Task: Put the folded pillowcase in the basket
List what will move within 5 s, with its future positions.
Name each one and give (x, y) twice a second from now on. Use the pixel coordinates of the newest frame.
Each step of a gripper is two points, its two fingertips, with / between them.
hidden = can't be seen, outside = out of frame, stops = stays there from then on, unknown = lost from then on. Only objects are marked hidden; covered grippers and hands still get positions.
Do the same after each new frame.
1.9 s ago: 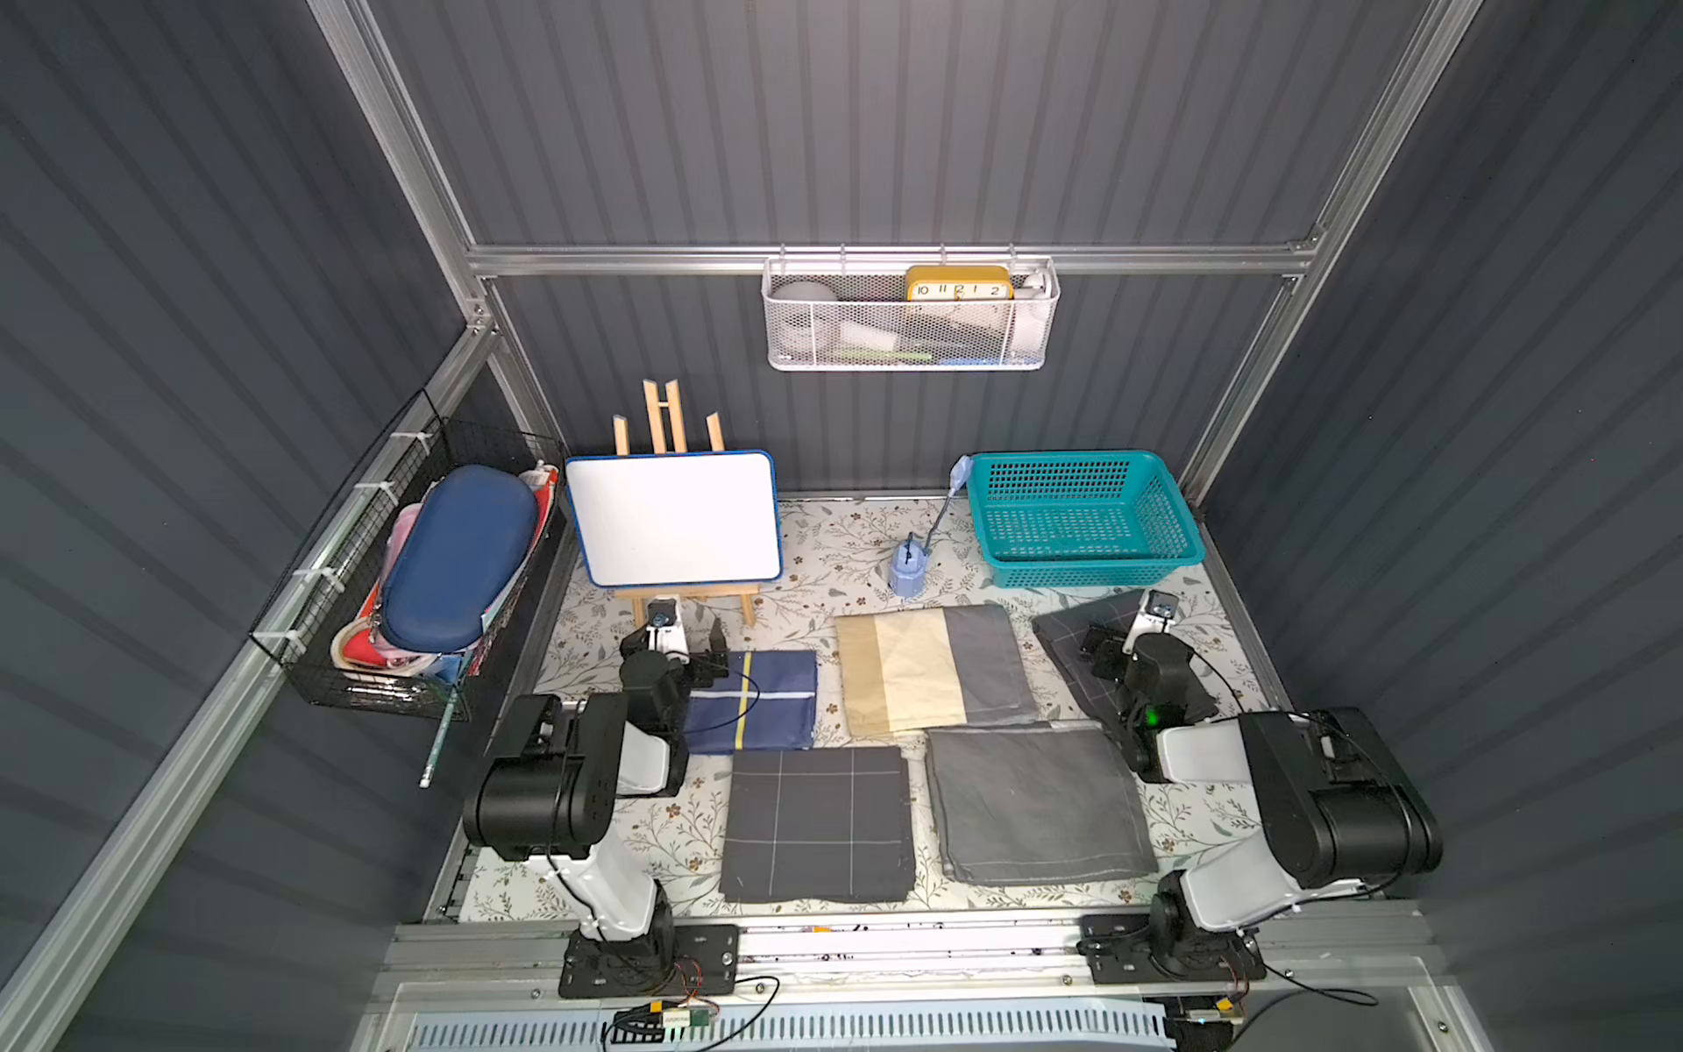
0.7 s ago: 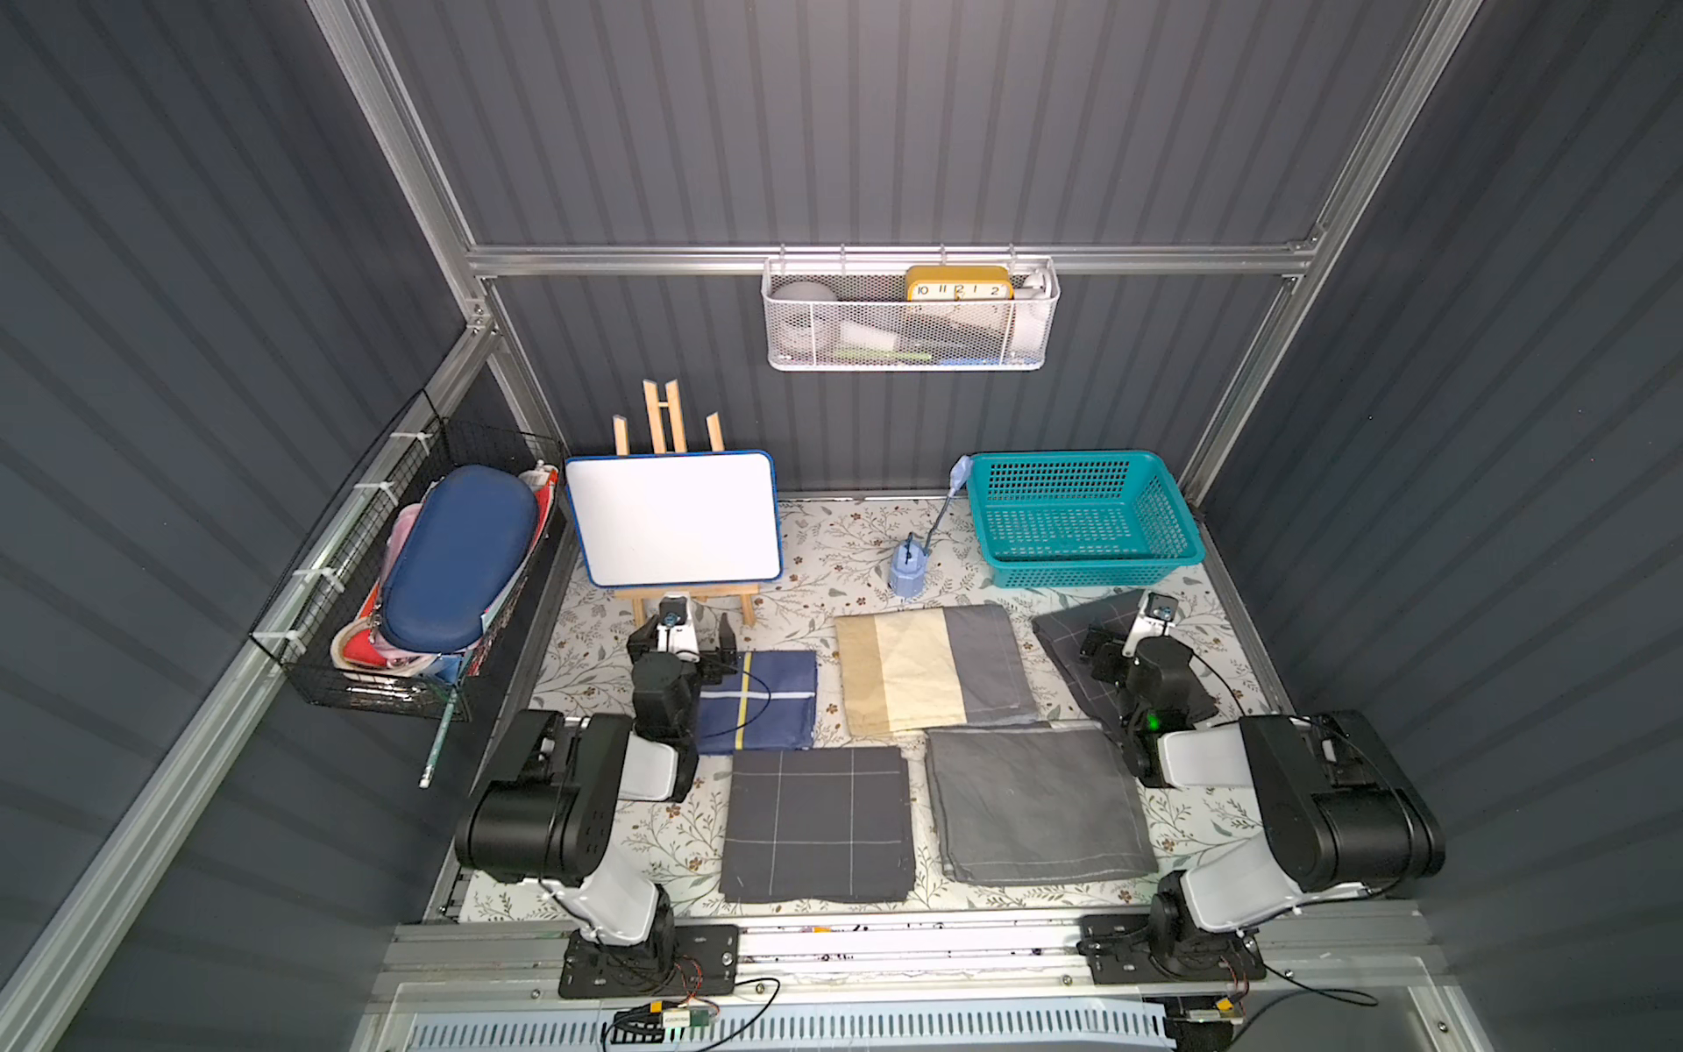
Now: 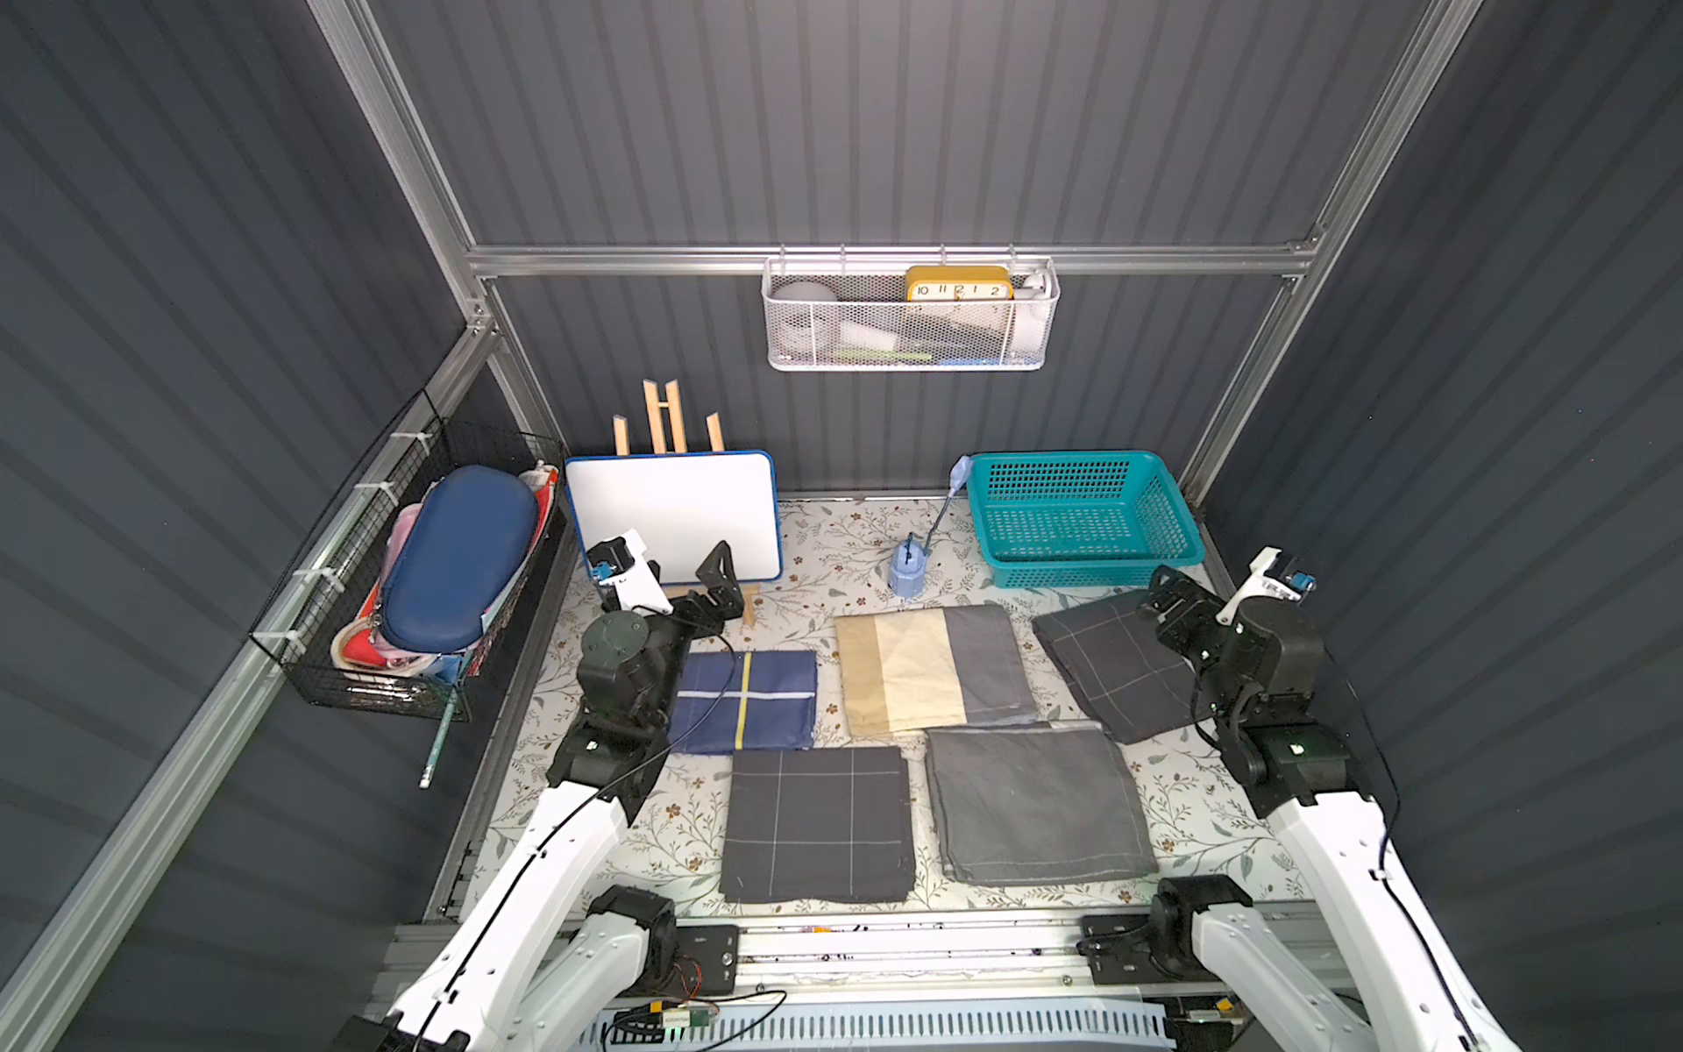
dark grey checked pillowcase: (1123, 663) (1123, 663) (1123, 665) (1104, 654) (1107, 652) (1106, 651) (1100, 650) (1099, 650) (1093, 650) (1088, 647) (1104, 639)
robot's left gripper: (653, 563)/(721, 546) (735, 590)/(789, 573) (874, 627)/(926, 621) (942, 627)/(995, 625) (1010, 638)/(1062, 638) (1043, 656)/(1087, 658) (1034, 660)/(1073, 663) (1034, 640)/(1074, 644) (1040, 645)/(1069, 648) (1041, 649)/(1063, 652) (1043, 613)/(1077, 616)
robot's right gripper: (1157, 571)/(1220, 605) (1109, 632)/(1171, 665) (1071, 669)/(1128, 697) (1043, 642)/(1093, 675) (1150, 635)/(1192, 686) (1143, 647)/(1176, 698) (1131, 697)/(1163, 744) (1137, 641)/(1173, 689) (1103, 632)/(1132, 664) (1124, 646)/(1127, 649) (1135, 620)/(1138, 623)

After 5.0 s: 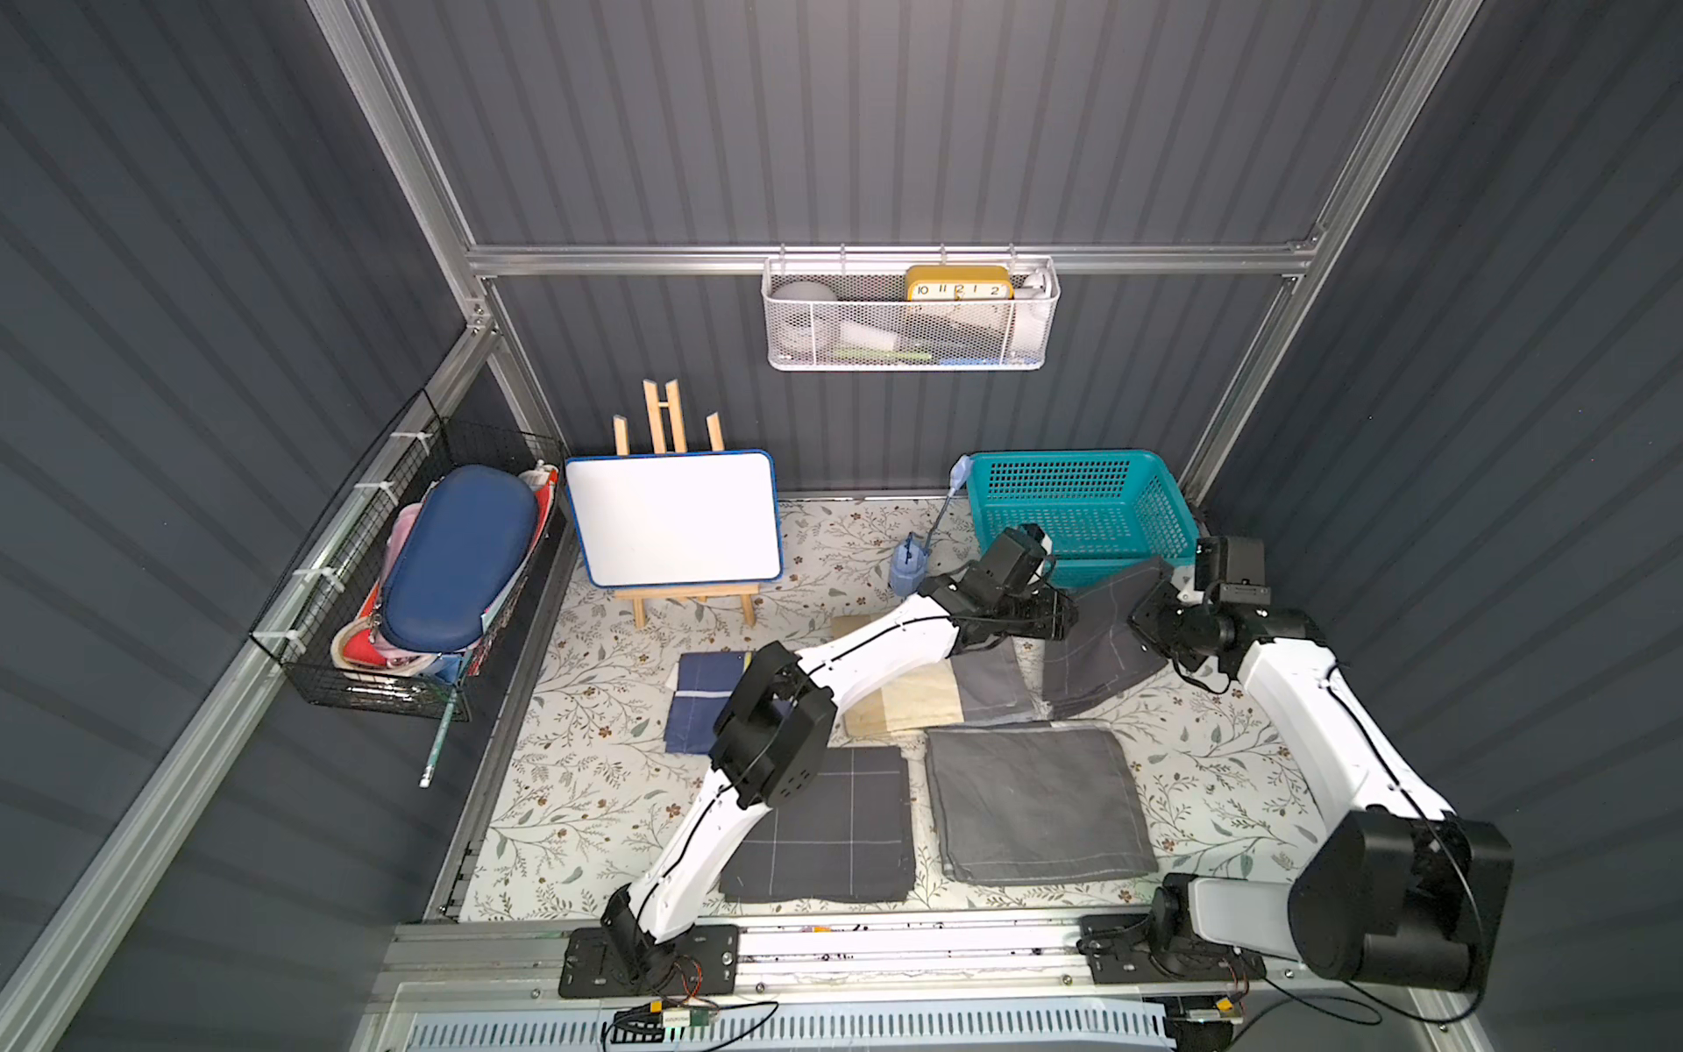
dark grey checked pillowcase: (1104, 639) (1084, 581) (1052, 518) (1028, 489) (1020, 489) (1041, 508) (1047, 515) (1065, 521) stops
robot's left gripper: (1043, 613)/(1077, 616) (1036, 594)/(1082, 596) (989, 533)/(1027, 518) (990, 541)/(1029, 525) (989, 543)/(1029, 528) (988, 548)/(1028, 533) (985, 556)/(1025, 541) (977, 569)/(1018, 554) (957, 574)/(1002, 562) (948, 589)/(994, 579) (948, 589)/(994, 578)
robot's right gripper: (1135, 620)/(1138, 623) (1119, 541)/(1123, 543) (1075, 470)/(1078, 472) (1036, 442)/(1039, 443) (1012, 468)/(1015, 469) (1070, 504)/(1073, 505) (1092, 517)/(1096, 517) (1080, 517)/(1123, 515) (1027, 499)/(1069, 501) (1030, 509)/(1071, 511) (1015, 516)/(1056, 517)

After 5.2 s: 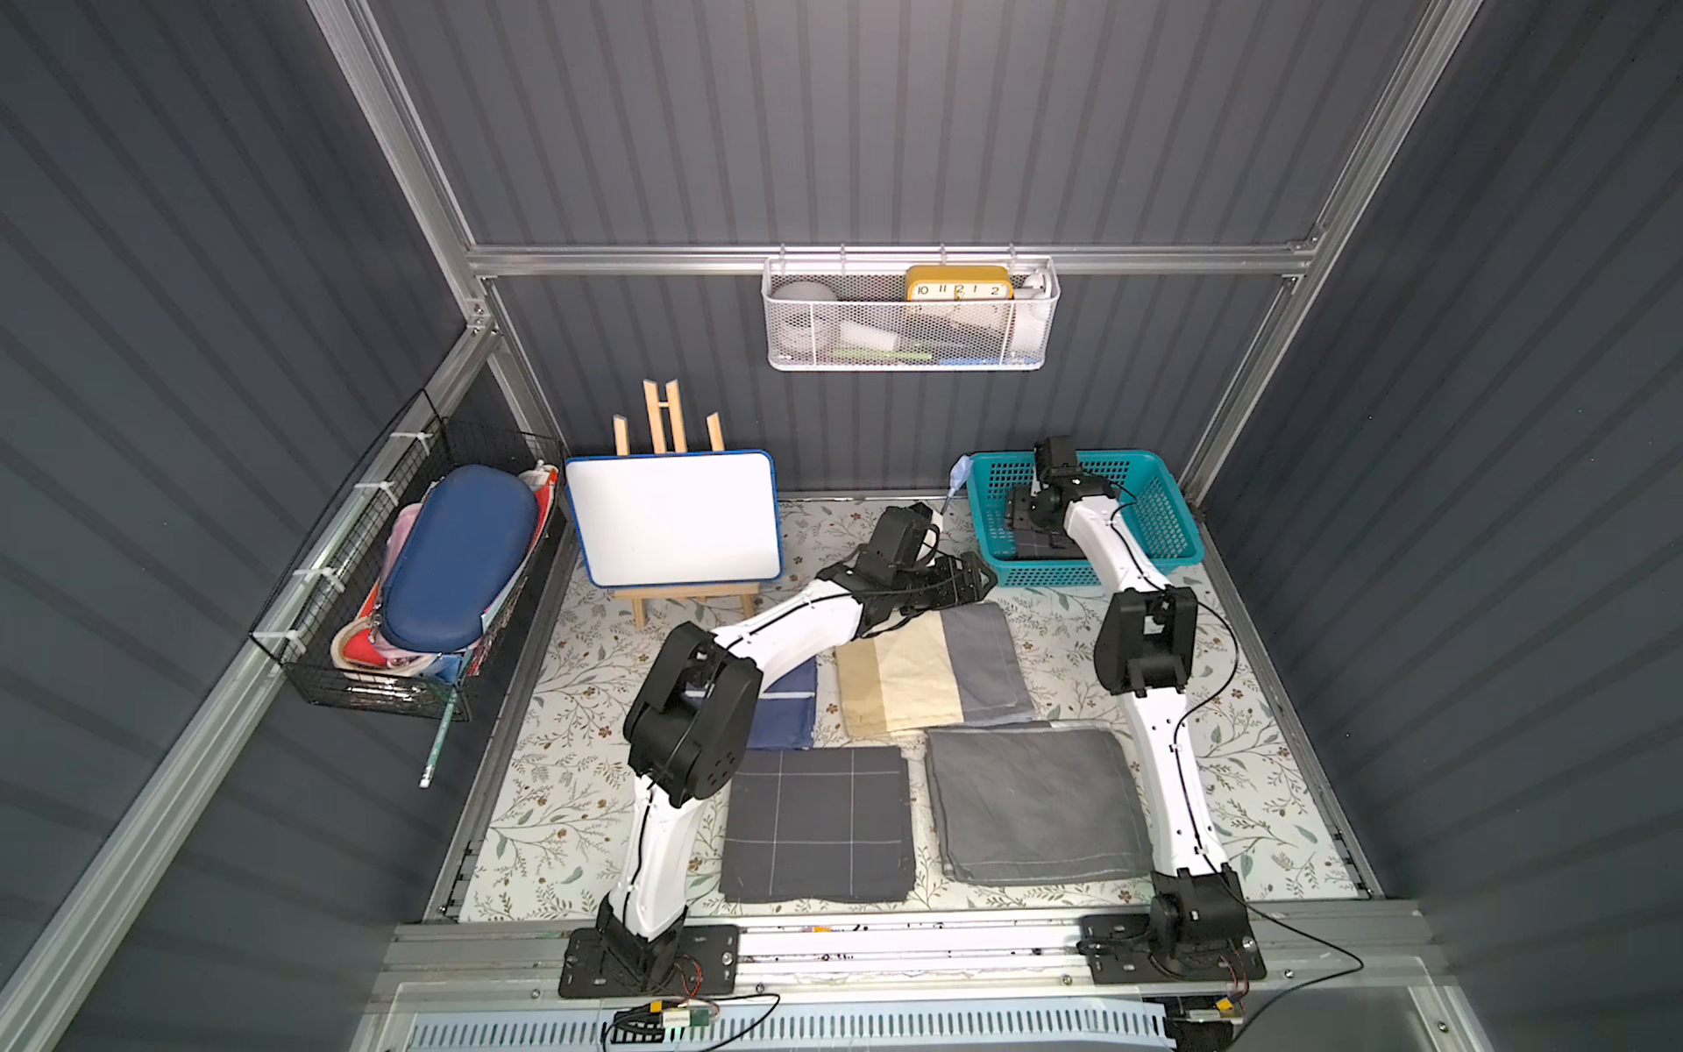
beige and grey striped pillowcase: (934, 668) (934, 668) (934, 668) (934, 668) (942, 668) (963, 668) (975, 666) (987, 664) (1000, 657) (1016, 630) (1033, 602)
robot's left gripper: (948, 591)/(994, 580) (932, 588)/(981, 580) (873, 606)/(930, 601) (844, 678)/(900, 668) (838, 691)/(892, 676) (849, 688)/(903, 673) (871, 671)/(920, 658) (898, 654)/(935, 647) (922, 655)/(935, 653) (940, 655)/(943, 655) (963, 601)/(967, 601)
robot's right gripper: (1007, 518)/(1048, 520) (1024, 487)/(1071, 491) (1021, 531)/(1075, 536) (974, 649)/(1024, 648) (925, 670)/(971, 669) (979, 671)/(1025, 678) (1022, 648)/(1069, 661) (1043, 665)/(1085, 681) (1049, 673)/(1066, 679) (1060, 656)/(1063, 657) (1095, 622)/(1098, 622)

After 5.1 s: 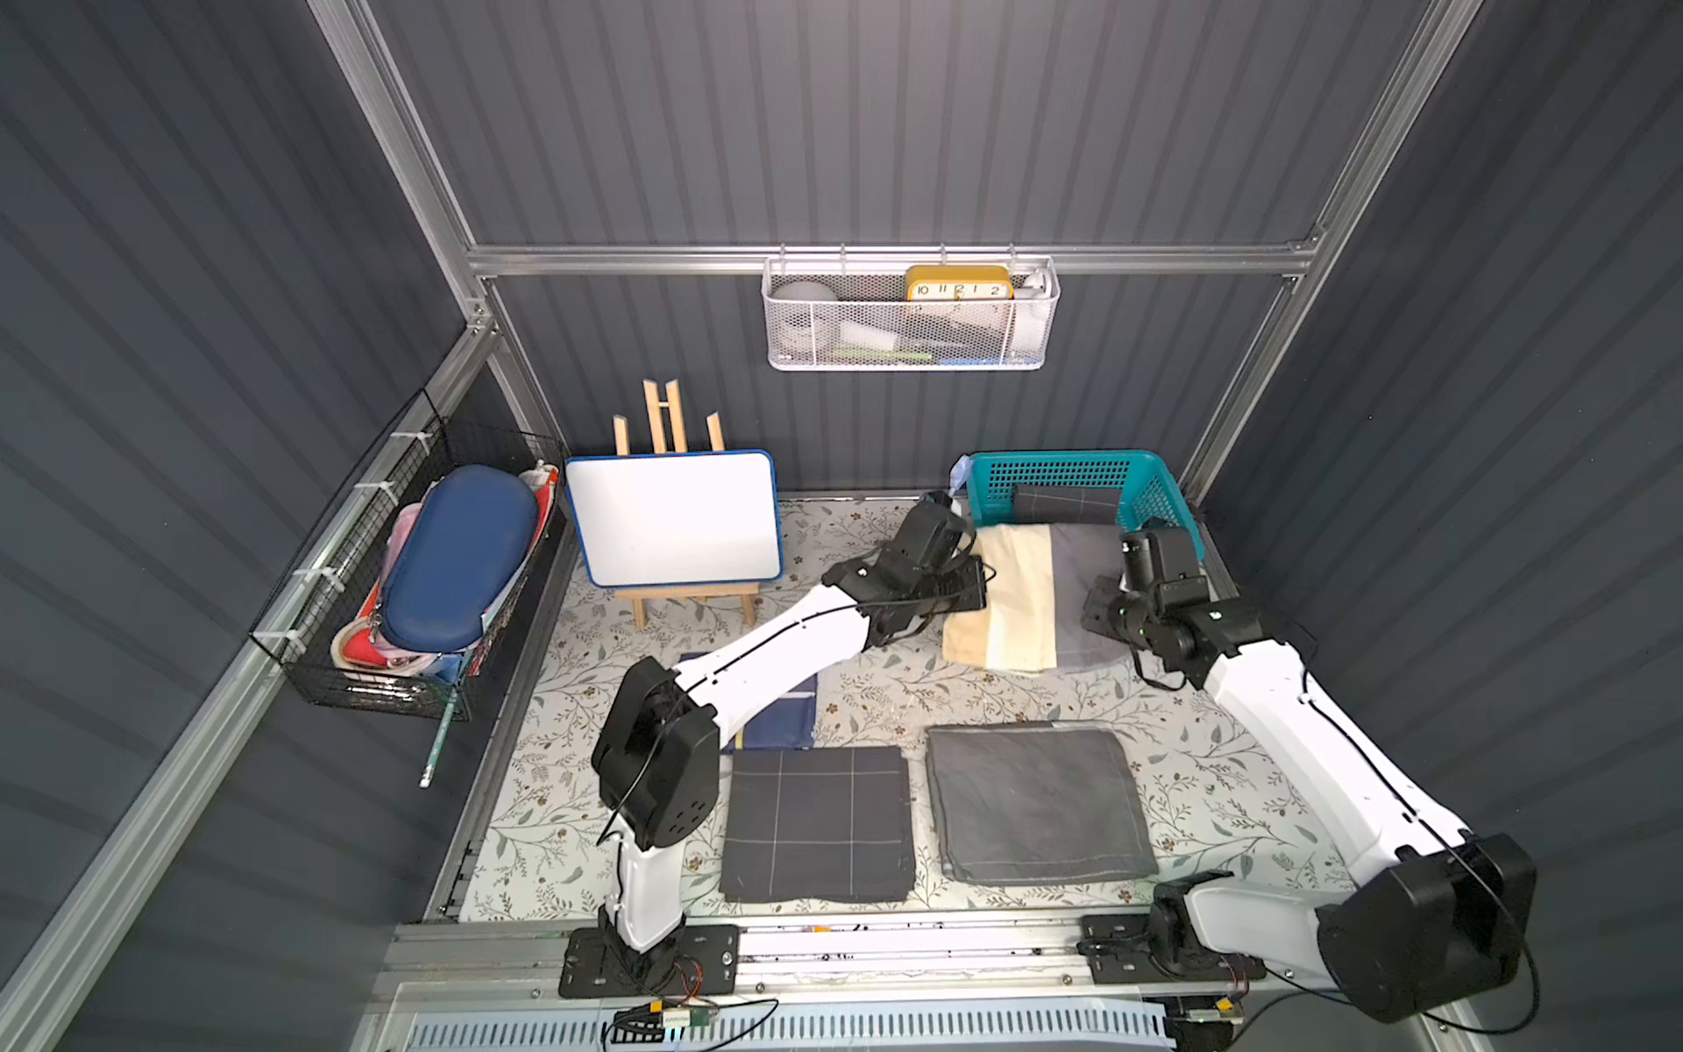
beige and grey striped pillowcase: (1036, 597) (1058, 544) (1070, 520) (1080, 497) (1084, 491) (1082, 499) (1079, 507) (1076, 511) stops
robot's left gripper: (976, 579)/(979, 579) (1029, 515)/(1032, 515) (1046, 499)/(1049, 499) (1047, 494)/(1050, 495) (1041, 481)/(1044, 482) (1038, 498)/(1041, 498) (1030, 508)/(1038, 509) (1019, 502)/(1046, 509) (1024, 491)/(1064, 501) (1016, 467)/(1063, 478) (1008, 473)/(1056, 484)
robot's right gripper: (1100, 606)/(1103, 606) (1109, 543)/(1112, 544) (1112, 522)/(1115, 523) (1133, 511)/(1136, 512) (1140, 498)/(1143, 499) (1139, 509)/(1142, 510) (1131, 522)/(1134, 523) (1131, 522)/(1134, 523) (1123, 529)/(1126, 530) (1133, 533)/(1136, 534) (1129, 530)/(1158, 541)

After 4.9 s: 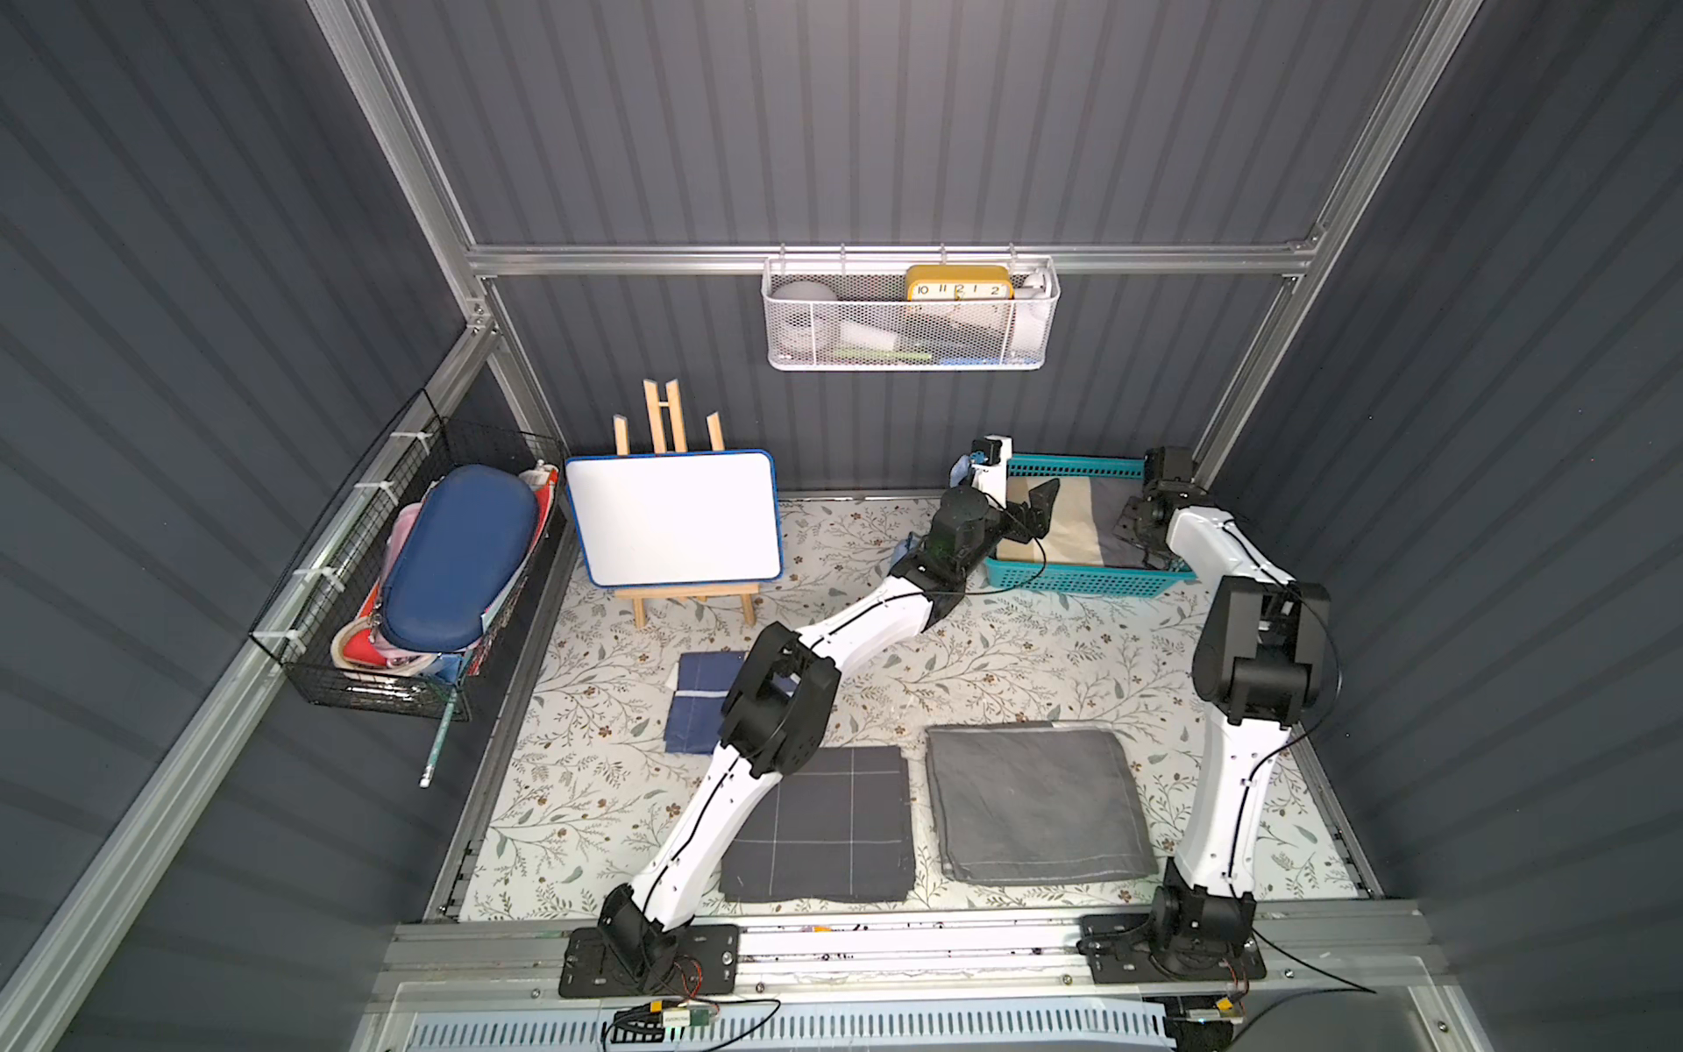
beige and grey striped pillowcase: (1078, 521) (1078, 521) (1077, 529) (1075, 550) (1064, 585) stops
plain grey pillowcase: (1039, 802) (1039, 802) (1039, 802) (1039, 802) (1039, 802) (1039, 802) (1037, 798) (1030, 781) stops
teal plastic basket: (1081, 523) (1081, 523) (1081, 531) (1078, 552) (1070, 583) stops
robot's left gripper: (1010, 471)/(1058, 482) (988, 462)/(1040, 473) (964, 498)/(1018, 509) (937, 510)/(999, 521) (906, 557)/(968, 565) (885, 669)/(947, 677) (885, 732)/(945, 741) (897, 738)/(953, 744) (914, 723)/(965, 726) (924, 734)/(970, 739) (936, 740)/(973, 746)
robot's right gripper: (1130, 530)/(1155, 539) (1115, 519)/(1157, 535) (1062, 543)/(1102, 553) (1040, 580)/(1081, 586) (1030, 632)/(1072, 635) (1017, 669)/(1065, 669) (1004, 773)/(1051, 775) (988, 742)/(1032, 751) (1007, 693)/(1051, 702) (1088, 759)/(1136, 778) (1091, 775)/(1133, 803)

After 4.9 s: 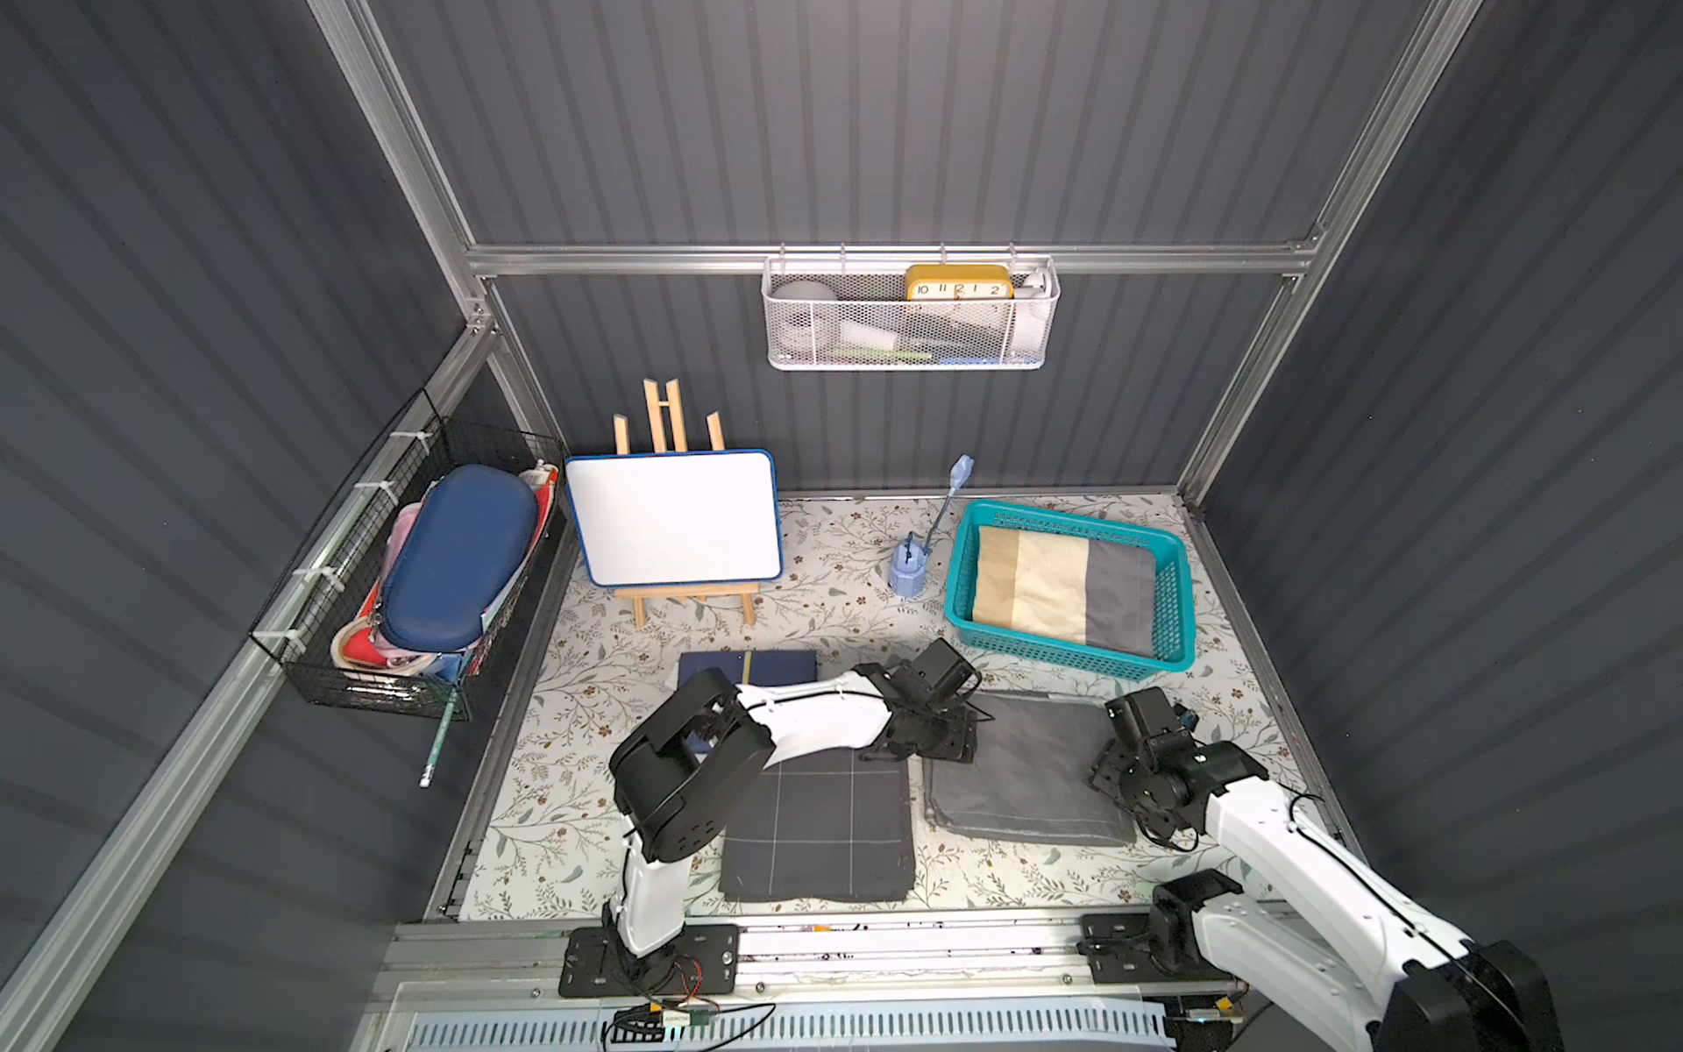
plain grey pillowcase: (1026, 768) (1025, 767) (1027, 764) (1045, 755) (1065, 734) (1078, 644) (1073, 579) stops
robot's left gripper: (933, 740)/(974, 746) (943, 739)/(973, 744) (953, 742)/(968, 745) (980, 736)/(983, 737) (1001, 704)/(1004, 705) (1042, 583)/(1044, 583) (1037, 531)/(1040, 531) (1042, 544)/(1044, 545) (1044, 540)/(1046, 540) (1031, 560)/(1033, 560) (1003, 567)/(1025, 568)
robot's right gripper: (1098, 777)/(1141, 805) (1076, 771)/(1112, 795) (1086, 779)/(1091, 782) (1099, 773)/(1104, 777) (1126, 741)/(1132, 745) (1130, 677)/(1135, 680) (1130, 595)/(1136, 598) (1130, 595)/(1135, 598) (1123, 595)/(1128, 598) (1120, 612)/(1125, 615) (1119, 602)/(1147, 618)

